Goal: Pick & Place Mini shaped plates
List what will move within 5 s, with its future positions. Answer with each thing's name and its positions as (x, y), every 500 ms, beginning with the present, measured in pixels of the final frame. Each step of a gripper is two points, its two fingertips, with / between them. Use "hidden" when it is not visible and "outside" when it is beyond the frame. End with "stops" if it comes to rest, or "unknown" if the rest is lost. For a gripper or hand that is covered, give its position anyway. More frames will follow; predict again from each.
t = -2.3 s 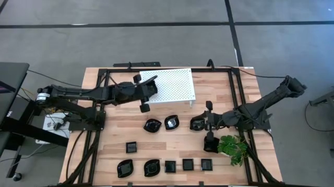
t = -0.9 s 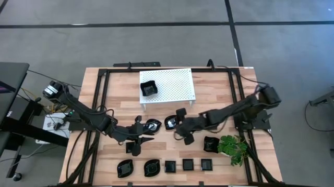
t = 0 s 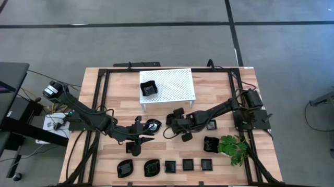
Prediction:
black leaf-shaped mini plate: (173, 121) (172, 115) (171, 106) (168, 95) (166, 86) stops
black leaf-shaped mini plate: (152, 126) (152, 126) (152, 126) (152, 126) (152, 126) (152, 126) (152, 126) (152, 126) (153, 126) (160, 127) (173, 113)
robot's left gripper: (154, 135)/(154, 139) (154, 135)/(154, 139) (154, 135)/(154, 139) (154, 135)/(154, 139) (154, 135)/(154, 139) (155, 137)/(155, 140) (158, 137)/(158, 141) (150, 129)/(150, 134) (149, 130)/(149, 133) (159, 133)/(159, 133) (175, 123)/(175, 123)
robot's right gripper: (176, 126)/(176, 125) (178, 125)/(178, 125) (178, 102)/(178, 102) (175, 91)/(175, 91) (173, 92)/(172, 90) (182, 102)/(181, 99) (187, 125)/(186, 122) stops

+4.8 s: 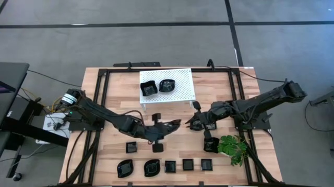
black leaf-shaped mini plate: (172, 126) (173, 93) (169, 82) (166, 84) stops
robot's left gripper: (170, 132)/(170, 132) (174, 99)/(174, 99) (166, 91)/(166, 91) (164, 88)/(165, 90) (164, 94)/(165, 98) (164, 129)/(163, 133) (159, 133)/(159, 137) stops
robot's right gripper: (186, 127)/(185, 124) (186, 127)/(185, 124) (187, 127)/(186, 125) (186, 127)/(186, 124) (186, 125)/(185, 122) (185, 123)/(184, 120) (196, 130)/(195, 127) (199, 129)/(199, 126) (204, 133)/(202, 127) (202, 133)/(200, 127) (199, 132)/(198, 129)

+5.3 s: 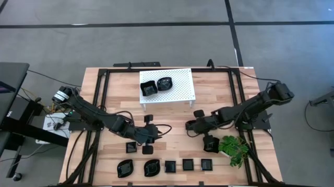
black leaf-shaped mini plate: (193, 126) (177, 131) (171, 123) (171, 121) (171, 121) (171, 124) (170, 115) (168, 86) (166, 80) (165, 82) (165, 83)
robot's left gripper: (162, 133)/(162, 137) (169, 131)/(168, 136) (170, 129)/(170, 134) (168, 127)/(168, 130) (168, 127)/(168, 128) (168, 131)/(168, 132) (169, 124)/(169, 125) (166, 92)/(166, 92) (165, 87)/(165, 87) (163, 86)/(164, 87) (164, 88)/(165, 92)
robot's right gripper: (194, 130)/(194, 130) (180, 136)/(180, 136) (172, 129)/(172, 129) (172, 127)/(172, 127) (172, 127)/(171, 126) (174, 131)/(173, 128) (201, 117)/(200, 115) (197, 123)/(196, 121) (197, 117)/(197, 115) stops

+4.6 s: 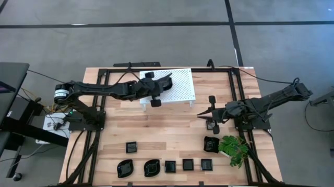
robot's left gripper: (163, 86)/(164, 88) (164, 88)/(165, 92) (163, 87)/(164, 90) (164, 88)/(165, 92) (163, 87)/(164, 90) (165, 95)/(166, 99) (162, 132)/(162, 136) (150, 149)/(150, 154) (151, 158)/(151, 162) (149, 159)/(150, 162) (148, 161)/(149, 164)
robot's right gripper: (197, 117)/(197, 115) (196, 116)/(196, 115) (195, 114)/(195, 113) (191, 106)/(191, 104) (178, 94)/(179, 93) (168, 90)/(168, 90) (176, 102)/(176, 102) (175, 119)/(175, 117) (172, 131)/(171, 124) stops

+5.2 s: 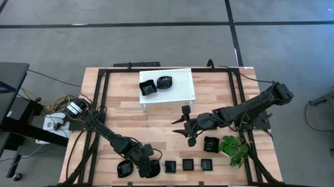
black leaf-shaped mini plate: (152, 169) (150, 166) (152, 166) (154, 154) (157, 122) (159, 91) (162, 78) (164, 80) stops
robot's left gripper: (148, 162)/(149, 165) (146, 158)/(147, 161) (147, 161)/(148, 164) (152, 155)/(153, 155) (160, 117)/(160, 117) (155, 75)/(155, 75) (160, 74)/(160, 74) (159, 75)/(160, 76) (161, 74)/(162, 77) (162, 110)/(162, 113) (142, 146)/(142, 150)
robot's right gripper: (173, 131)/(172, 125) (173, 131)/(172, 125) (173, 131)/(172, 125) (173, 131)/(172, 125) (180, 121)/(180, 114) (181, 113)/(182, 107) (181, 112)/(182, 106) (182, 113)/(182, 106) (182, 113)/(182, 106) (180, 115)/(181, 109) (181, 118)/(181, 112)

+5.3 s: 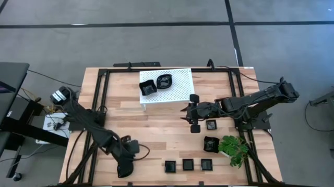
black leaf-shaped mini plate: (125, 168) (125, 168) (125, 168) (125, 167) (125, 167) (126, 166) (134, 159) (141, 151) (149, 141) (152, 138) (152, 138)
robot's left gripper: (135, 156)/(135, 160) (119, 167)/(120, 169) (117, 167)/(119, 169) (113, 170)/(116, 172) (115, 167)/(117, 169) (117, 162)/(119, 164) (121, 163)/(121, 164) (135, 149)/(135, 149) (143, 136)/(143, 136) (146, 133)/(146, 133) (148, 133)/(148, 133)
robot's right gripper: (180, 118)/(180, 112) (180, 119)/(180, 113) (179, 120)/(179, 113) (179, 120)/(179, 114) (179, 120)/(179, 114) (178, 120)/(177, 114) (178, 120)/(177, 113) (174, 129)/(172, 123) (167, 146)/(165, 143) (160, 146)/(157, 142) (158, 140)/(157, 139)

